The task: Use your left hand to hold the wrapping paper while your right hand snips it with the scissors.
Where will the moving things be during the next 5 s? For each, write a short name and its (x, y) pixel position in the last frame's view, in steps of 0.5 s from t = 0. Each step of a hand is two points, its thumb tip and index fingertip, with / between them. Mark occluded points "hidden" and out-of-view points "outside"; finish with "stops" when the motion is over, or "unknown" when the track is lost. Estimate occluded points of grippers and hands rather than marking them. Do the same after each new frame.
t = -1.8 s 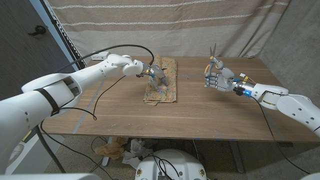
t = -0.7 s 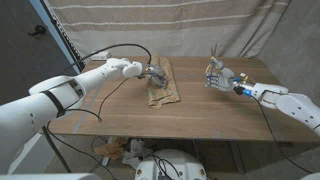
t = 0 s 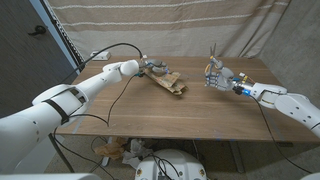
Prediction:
floral wrapping paper: (165, 79) (165, 77) (166, 75) (165, 72) (163, 70) (162, 69) stops
grey and yellow scissors: (211, 61) (211, 61) (210, 62) (210, 62) (209, 63) (207, 65) (206, 67) (204, 68) (202, 70) (198, 71) (196, 72)
left robot hand: (165, 71)/(167, 71) (164, 68)/(167, 67) (163, 65)/(167, 64) (164, 63)/(167, 62) (164, 59)/(166, 59) (163, 58)/(166, 57) (161, 58)/(165, 57) (160, 57)/(165, 56) stops
right robot hand: (211, 60)/(206, 75) (211, 60)/(205, 76) (210, 61)/(205, 76) (210, 61)/(205, 77) (209, 63)/(205, 78) (208, 65)/(204, 80) (206, 66)/(204, 81) (205, 68)/(203, 82) (203, 69)/(202, 84) (200, 70)/(201, 85) (197, 71)/(200, 86)

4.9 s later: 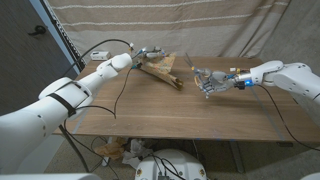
floral wrapping paper: (160, 68) (161, 69) (161, 69) (162, 69) (162, 69) (163, 69) (165, 70) (166, 72) (167, 73) stops
grey and yellow scissors: (196, 71) (195, 73) (194, 75) (193, 75) (191, 76) (189, 77) (189, 78) (190, 79) (190, 80) stops
left robot hand: (160, 55)/(165, 55) (161, 55)/(166, 55) (162, 56)/(168, 56) (162, 56)/(168, 57) (163, 56)/(169, 57) (165, 56)/(171, 58) (166, 57)/(172, 59) (166, 58)/(172, 61) (167, 60)/(173, 62) stops
right robot hand: (198, 71)/(199, 85) (196, 73)/(200, 86) (195, 75)/(200, 87) (194, 76)/(200, 87) (192, 77)/(199, 88) (190, 78)/(197, 89) (190, 78)/(197, 89) (191, 79)/(198, 89) (191, 80)/(198, 89) stops

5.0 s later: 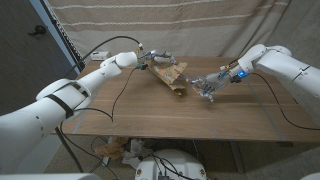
robot's right hand: (197, 90) (197, 91) (196, 91) (195, 92) (195, 92) (195, 92) (195, 92) (194, 92) (194, 92) (195, 95) (197, 98)

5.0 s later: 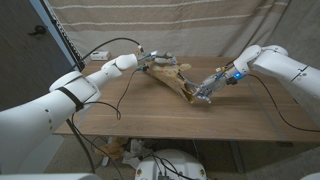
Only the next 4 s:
floral wrapping paper: (170, 78) (169, 78) (168, 78) (167, 78) (165, 78) (164, 78) (162, 78) (161, 78) (159, 78)
left robot hand: (169, 62)/(175, 64) (168, 62)/(174, 64) (166, 63)/(173, 65) (165, 64)/(171, 66) (164, 64)/(170, 66) (163, 64)/(169, 66) (162, 64)/(168, 66) (160, 64)/(166, 66) (158, 64)/(164, 66)

